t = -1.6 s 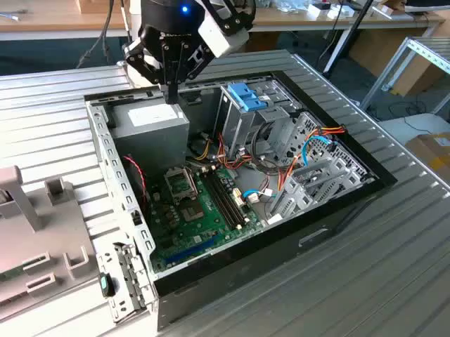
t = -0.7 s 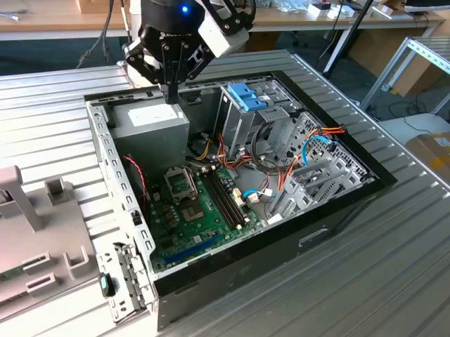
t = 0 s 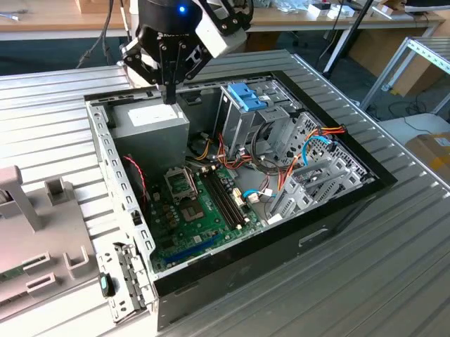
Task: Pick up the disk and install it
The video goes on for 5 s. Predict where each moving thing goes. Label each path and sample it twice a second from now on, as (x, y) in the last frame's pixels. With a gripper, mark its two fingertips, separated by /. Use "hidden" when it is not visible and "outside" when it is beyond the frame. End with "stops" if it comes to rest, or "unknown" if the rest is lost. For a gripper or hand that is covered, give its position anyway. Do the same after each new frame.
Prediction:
gripper: (170, 102)/(169, 102) (164, 103)/(164, 103) (155, 105)/(155, 105) (150, 106)/(150, 106) (147, 106)/(146, 106) (139, 107)/(139, 107) (133, 109)/(132, 109) (129, 109)/(129, 109) (129, 109)/(128, 109) (126, 110)/(125, 110) (125, 110)/(125, 110)

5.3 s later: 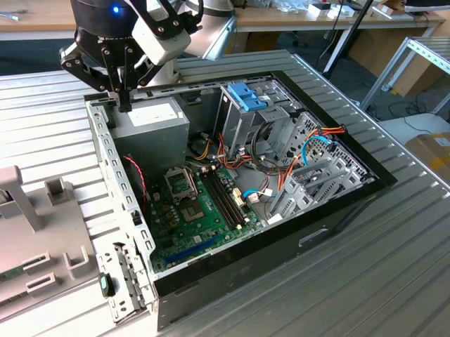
gripper: (125, 110)/(125, 110) (125, 110)/(124, 110) (123, 110)/(122, 110) (119, 111)/(118, 111) (117, 111)/(116, 111) (117, 111)/(116, 111) (116, 112)/(115, 112) (113, 112)/(113, 112) (109, 113)/(108, 113) (104, 114)/(104, 114) (101, 114)/(101, 114)

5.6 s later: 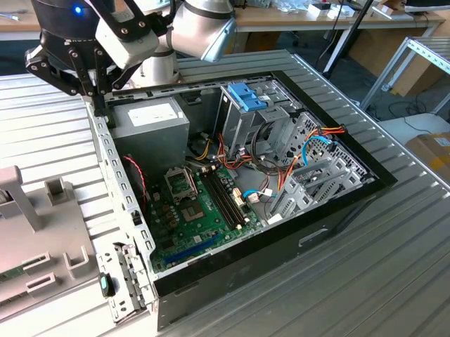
gripper: (101, 114)/(101, 114) (99, 115)/(99, 115) (92, 116)/(92, 116) (85, 117)/(84, 117) (72, 119)/(72, 120) (68, 120)/(67, 120) (62, 121)/(62, 121) (53, 123)/(53, 123) (50, 124)/(49, 124) stops

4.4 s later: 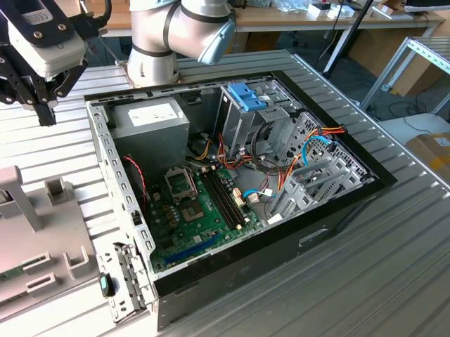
gripper: (50, 124)/(49, 124) (49, 124)/(49, 124) (46, 124)/(46, 124) (38, 126)/(38, 126) (29, 127)/(29, 127) (20, 129)/(20, 129) (15, 130)/(14, 130) (15, 130)/(14, 130) (11, 130)/(11, 131) outside outside

